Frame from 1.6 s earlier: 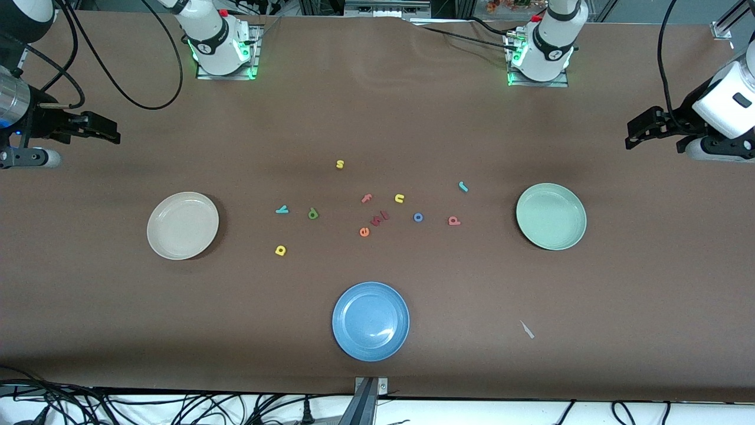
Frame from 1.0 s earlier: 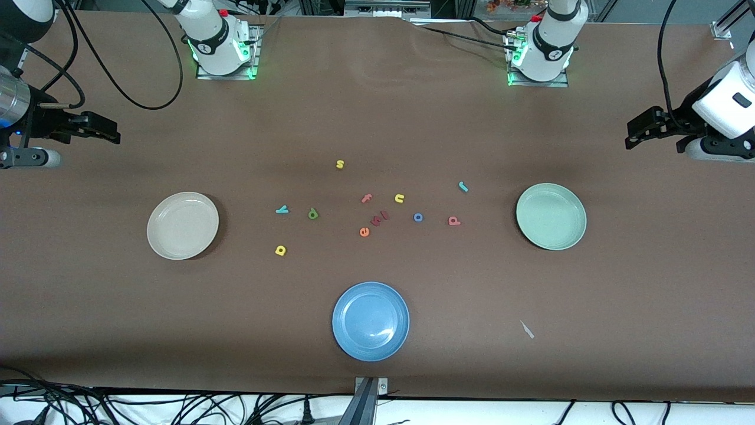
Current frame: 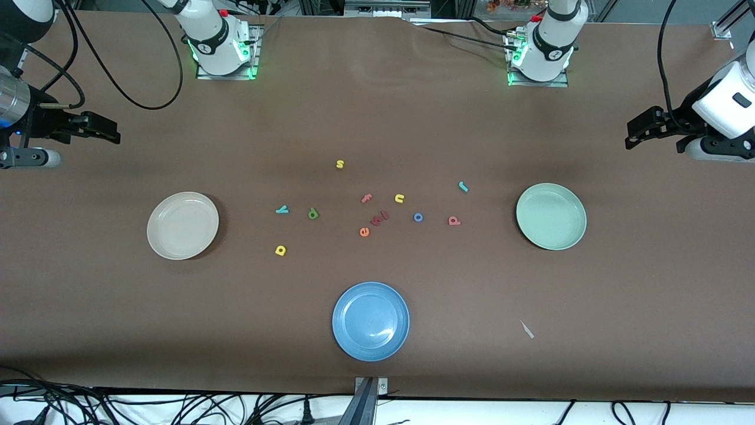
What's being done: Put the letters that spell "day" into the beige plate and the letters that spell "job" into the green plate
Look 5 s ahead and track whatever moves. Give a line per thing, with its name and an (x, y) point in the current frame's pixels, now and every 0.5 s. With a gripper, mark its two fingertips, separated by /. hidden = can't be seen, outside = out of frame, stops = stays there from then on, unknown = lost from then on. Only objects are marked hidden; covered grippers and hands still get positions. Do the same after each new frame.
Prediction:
robot's left gripper: (627, 145)/(674, 148) (627, 145)/(674, 148) (627, 145)/(674, 148) (627, 144)/(674, 148) (627, 144)/(674, 147) (627, 144)/(674, 147) (620, 145)/(667, 149) (540, 153)/(581, 165) (479, 169)/(515, 185) (452, 187)/(480, 210) (453, 200)/(470, 229)
robot's right gripper: (72, 140)/(117, 140) (72, 140)/(117, 140) (72, 140)/(117, 140) (72, 140)/(117, 140) (72, 140)/(117, 140) (77, 142)/(121, 142) (95, 150)/(137, 149) (126, 162)/(167, 161) (181, 191)/(220, 191) (240, 225)/(274, 227) (251, 236)/(283, 239)

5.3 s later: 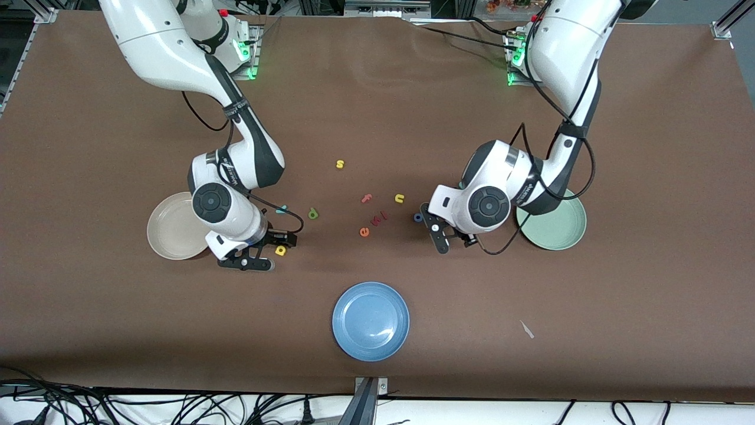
robot's left gripper: (449, 203)/(461, 233) (446, 206)/(453, 236) (448, 208)/(453, 229) (450, 211)/(454, 231) (451, 218)/(452, 226) (458, 214)/(460, 222) (517, 205)/(523, 213) (567, 206)/(574, 212) (560, 208)/(568, 212) (548, 209)/(555, 213) (543, 208)/(555, 214)
robot's right gripper: (257, 242)/(288, 245) (262, 247)/(292, 249) (264, 250)/(293, 252) (269, 250)/(294, 252) (272, 252)/(291, 253) (275, 253)/(288, 254) (277, 253)/(286, 254) (279, 250)/(287, 251) (264, 247)/(273, 249) (207, 235)/(216, 236) (187, 227)/(196, 227)

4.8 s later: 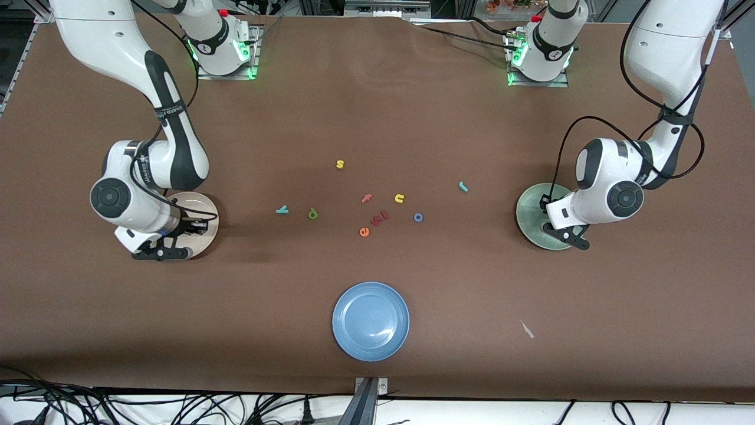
robot's left gripper: (545, 210)/(553, 214) (541, 203)/(562, 213) (533, 181)/(563, 195) (484, 174)/(516, 175) (450, 188)/(478, 176) (443, 191)/(467, 175) (451, 188)/(463, 179) (452, 189)/(462, 181) (456, 187)/(458, 185) (459, 185)/(462, 183) (479, 184)/(482, 182)
robot's right gripper: (191, 232)/(200, 232) (186, 226)/(200, 226) (202, 218)/(232, 222) (240, 213)/(267, 225) (265, 211)/(285, 232) (289, 213)/(308, 234) (296, 211)/(315, 232) (298, 208)/(317, 229) (302, 206)/(321, 226) (306, 211)/(319, 224) (308, 213)/(318, 223)

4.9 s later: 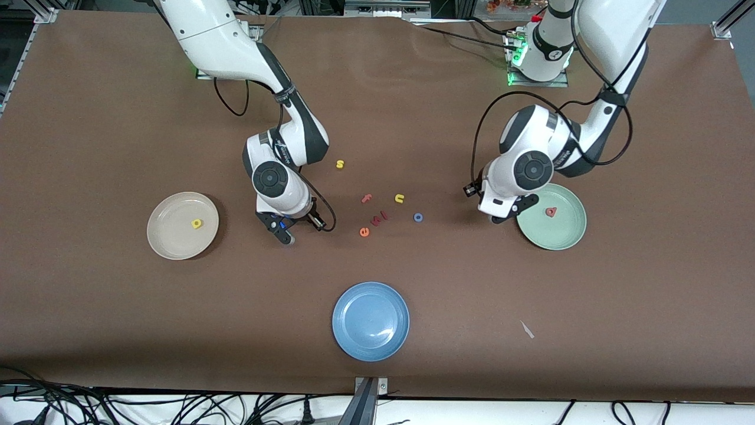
robot's left gripper: (475, 183)/(478, 181) (511, 191)/(515, 190) (538, 196)/(542, 196) (535, 200)/(539, 200) (528, 201)/(545, 202) (509, 194)/(541, 199) (475, 179)/(507, 191) (436, 185)/(467, 201) (406, 198)/(432, 218) (409, 206)/(426, 220) (411, 208)/(424, 222)
robot's right gripper: (308, 213)/(318, 223) (309, 214)/(317, 223) (310, 216)/(317, 222) (311, 216)/(317, 222) (309, 214)/(315, 220) (280, 215)/(288, 219) (220, 212)/(229, 215) (182, 212)/(192, 213) (181, 210)/(204, 214) (224, 203)/(248, 219) (259, 203)/(276, 226)

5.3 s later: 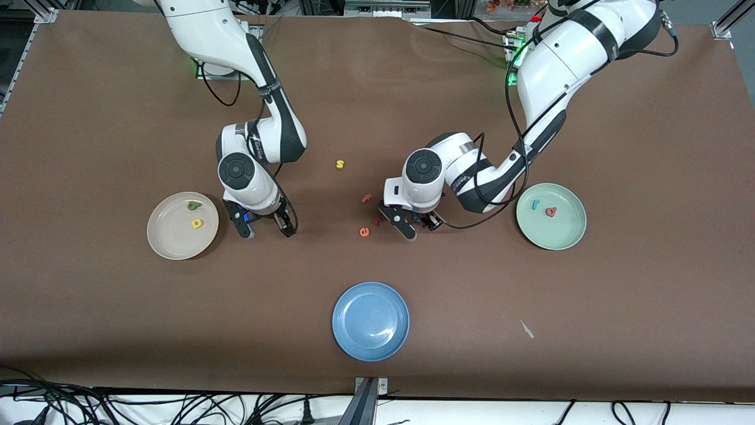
robot's left gripper: (413, 210)/(425, 223) (412, 211)/(424, 224) (412, 211)/(422, 222) (415, 215)/(421, 220) (444, 212)/(450, 218) (509, 219)/(515, 226) (536, 211)/(542, 217) (541, 213)/(546, 219) (536, 214)/(542, 220) (531, 208)/(549, 227) (540, 196)/(566, 219)
robot's right gripper: (276, 204)/(290, 229) (279, 202)/(292, 228) (274, 201)/(287, 226) (279, 200)/(290, 220) (279, 201)/(288, 217) (282, 206)/(285, 212) (283, 206)/(287, 213) (249, 201)/(256, 205) (192, 203)/(200, 205) (173, 205)/(191, 208) (174, 200)/(206, 209)

